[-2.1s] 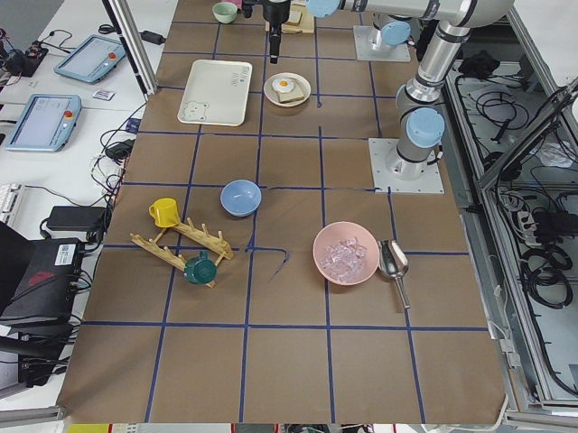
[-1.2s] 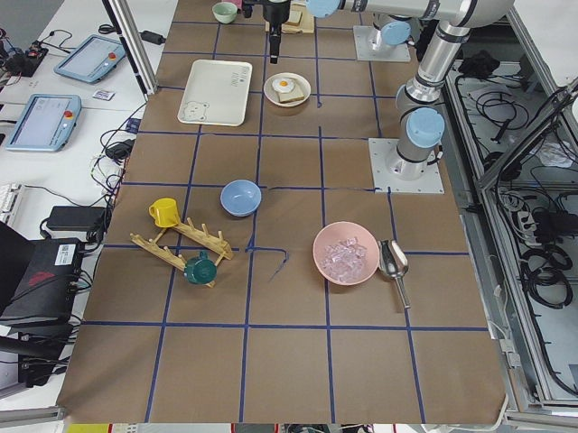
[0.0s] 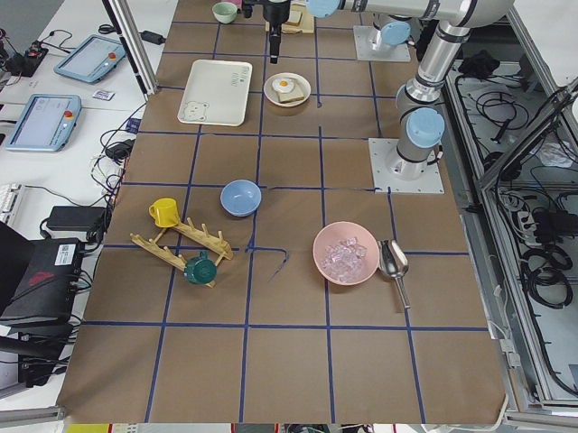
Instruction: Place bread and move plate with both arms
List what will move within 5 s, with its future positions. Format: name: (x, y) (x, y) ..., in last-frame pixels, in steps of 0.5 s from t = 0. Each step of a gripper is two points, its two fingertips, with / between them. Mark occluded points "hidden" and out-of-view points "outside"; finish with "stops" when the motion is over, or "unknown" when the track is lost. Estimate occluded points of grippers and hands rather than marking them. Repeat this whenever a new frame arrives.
robot's right gripper: outside outside outside outside outside outside outside (265, 1)/outside (272, 9)/(276, 1) (273, 14)/(276, 6) (274, 18)/(277, 11)

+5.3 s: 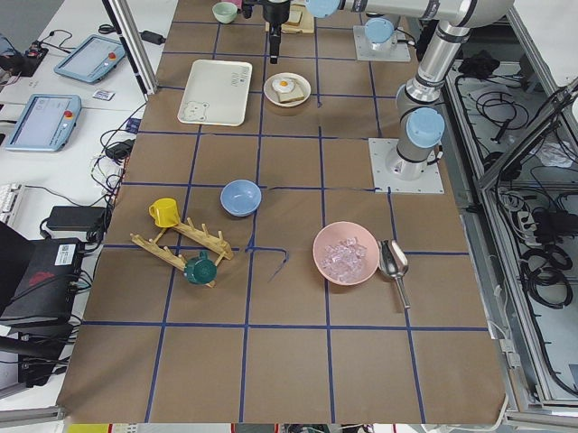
bread slice: (291, 17) (291, 17) (291, 17) (291, 17) (290, 16) (290, 14) (289, 11) (289, 6) (289, 8) (287, 33) (286, 58)
robot's right gripper: (273, 19)/(277, 12) (273, 21)/(277, 15) (274, 22)/(277, 16) (274, 23)/(277, 17) (276, 21)/(277, 19) (278, 19)/(278, 18) (279, 12)/(279, 11) outside outside (274, 20)/(274, 20) (274, 49)/(274, 49)

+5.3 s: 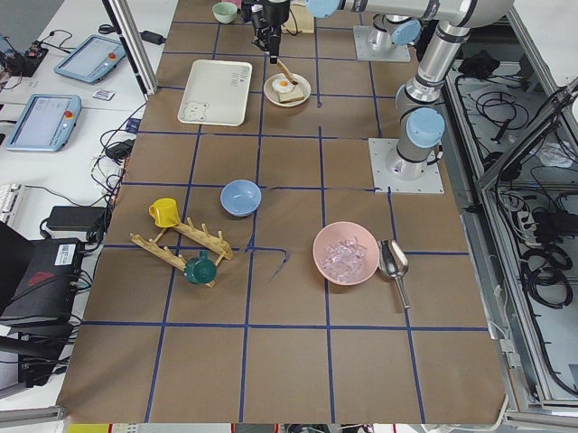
bread slice: (285, 71) (287, 75) (288, 75) (288, 75) (286, 75) (280, 83) stops
robot's left gripper: (274, 64)/(274, 45) (274, 64)/(274, 45) (274, 64)/(274, 45) (274, 64)/(274, 45) (274, 64)/(274, 45) (274, 64)/(274, 45) (274, 64)/(274, 45) (273, 64)/(274, 46) (271, 65)/(272, 46) (269, 79)/(268, 61) (272, 100)/(266, 83)
robot's right gripper: (274, 60)/(274, 59) (278, 66)/(278, 66) (277, 65)/(278, 65) (276, 63)/(276, 63) (275, 64)/(275, 64) (273, 66)/(277, 63) (269, 63)/(274, 60) (261, 38)/(271, 29) (267, 16)/(272, 2) (274, 7)/outside outside

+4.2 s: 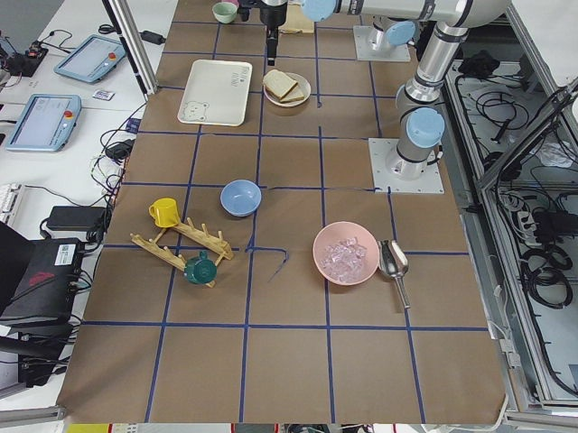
bread slice: (280, 84) (280, 84) (280, 84) hidden hidden hidden hidden hidden hidden (271, 77) (260, 69)
round cream plate with toast and egg: (287, 89) (287, 89) (287, 89) (287, 89) (287, 89) (287, 89) (287, 89) (287, 89) (284, 87) (279, 83) (268, 75)
robot's left gripper: (271, 66)/(271, 48) (268, 88)/(265, 70) (274, 102)/(269, 86) (285, 107)/(280, 92) (293, 114)/(288, 98) (297, 118)/(292, 103) (296, 115)/(295, 110) (295, 111)/(295, 111) (291, 108)/(291, 108) (285, 102)/(285, 102) (278, 99)/(278, 99)
robot's right gripper: (270, 12)/outside (275, 4)/outside outside outside stops

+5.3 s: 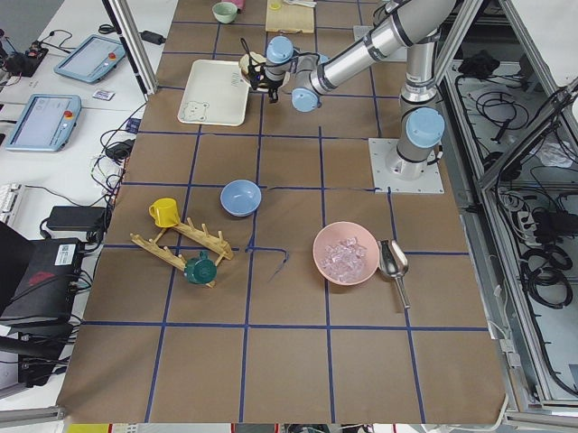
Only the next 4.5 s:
bread slice: (255, 65) hidden hidden hidden hidden hidden (212, 82) stops
round cream plate with toast and egg: (263, 71) (245, 73) (227, 74) (219, 78) (219, 83) stops
robot's left gripper: (271, 95)/(271, 95) (248, 88)/(248, 88) (227, 93)/(227, 93) (225, 101)/(225, 101) (226, 106)/(226, 103) (225, 109)/(221, 92) (238, 93)/(233, 74) (265, 69)/(262, 49) (280, 63)/(280, 44) (277, 66)/(279, 48)

